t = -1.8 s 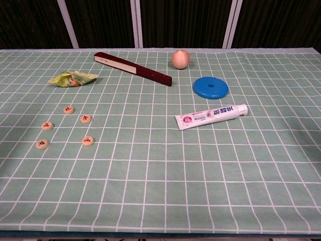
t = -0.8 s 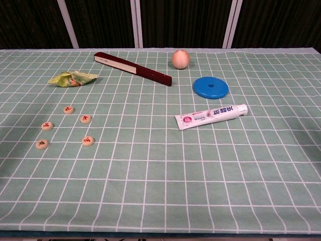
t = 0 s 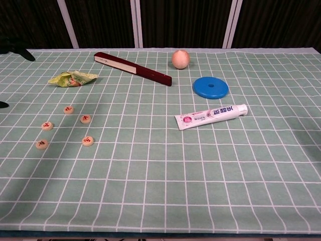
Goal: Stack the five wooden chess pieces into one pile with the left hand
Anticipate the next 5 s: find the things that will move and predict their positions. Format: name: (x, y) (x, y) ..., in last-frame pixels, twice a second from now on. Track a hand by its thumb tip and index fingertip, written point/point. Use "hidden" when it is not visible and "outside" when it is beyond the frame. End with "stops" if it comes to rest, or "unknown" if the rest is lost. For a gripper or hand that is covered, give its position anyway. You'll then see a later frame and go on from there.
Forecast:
wooden chess piece with red character: (88, 141) (88, 141) (88, 141) (88, 141) (88, 140) (87, 139) (84, 123) (82, 111) (83, 114) (84, 115) (84, 116)
left robot hand: (8, 105)/(34, 60) (55, 131)/(74, 103) (77, 144)/(90, 127) (82, 146)/(92, 133) (85, 146)/(93, 135) (85, 145)/(92, 135) (82, 128)/(89, 118) (81, 117)/(86, 107) (81, 119)/(87, 110) stops

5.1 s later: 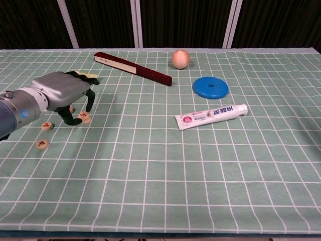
wooden chess piece with red character: (69, 110) (69, 110) (69, 110) (69, 110) (69, 110) (69, 110) (69, 110) (69, 110) (69, 110) (68, 111) (70, 103)
left robot hand: (81, 120)/(88, 111) (81, 118)/(88, 108) (79, 121)/(85, 111) (82, 120)/(88, 111) (78, 111)/(86, 98) (64, 105)/(71, 92) (66, 110)/(71, 99) (67, 113)/(72, 103) (69, 116)/(74, 107) (69, 116)/(72, 107) (70, 108)/(75, 100)

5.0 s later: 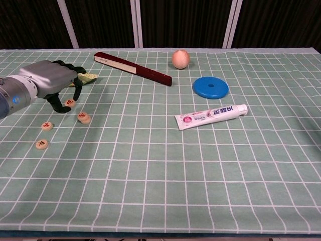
wooden chess piece with red character: (70, 103) (75, 100) (78, 107) (80, 110) (82, 112) stops
left robot hand: (70, 108)/(75, 100) (75, 106)/(80, 97) (77, 112)/(83, 103) (79, 116)/(85, 107) (82, 117)/(87, 108) (82, 118)/(88, 109) (81, 118)/(88, 109) (82, 118)/(89, 109) (68, 113)/(76, 101) (50, 125)/(58, 112) (47, 132)/(54, 121)

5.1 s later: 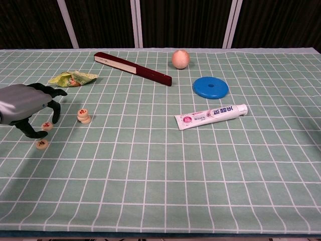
wooden chess piece with red character: (47, 126) (48, 126) (49, 126) (51, 126) (53, 126) (52, 111) (70, 100) (81, 104) (81, 107) stops
left robot hand: (47, 133)/(54, 123) (44, 131)/(50, 122) (45, 131)/(51, 122) (48, 131)/(55, 121) (50, 131)/(57, 122) (50, 116)/(56, 107) (67, 105)/(73, 96) (79, 109)/(85, 100) (79, 113)/(85, 104) stops

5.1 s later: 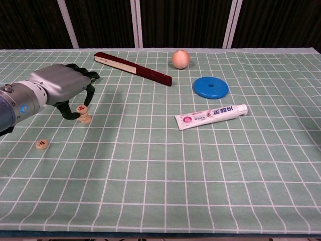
wooden chess piece with black character: (42, 144) (42, 144) (42, 144) (42, 144) (42, 144) (43, 144) (41, 144) (38, 141) (45, 118) (64, 103) (75, 102)
left robot hand: (80, 114)/(86, 105) (80, 113)/(87, 104) (70, 110)/(78, 100) (41, 123)/(49, 110) (27, 147)/(37, 133) (38, 149)/(46, 137) (39, 150)/(47, 140) (36, 147)/(43, 136) (43, 125)/(50, 114) (62, 109)/(69, 99) (74, 107)/(80, 98)

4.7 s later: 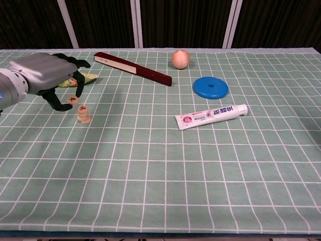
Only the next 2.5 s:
wooden chess piece with black character: (73, 100) (76, 103) (79, 104) stops
left robot hand: (72, 106)/(78, 96) (75, 108)/(81, 99) (78, 109)/(83, 100) (79, 110)/(85, 101) (79, 104)/(88, 92) outside

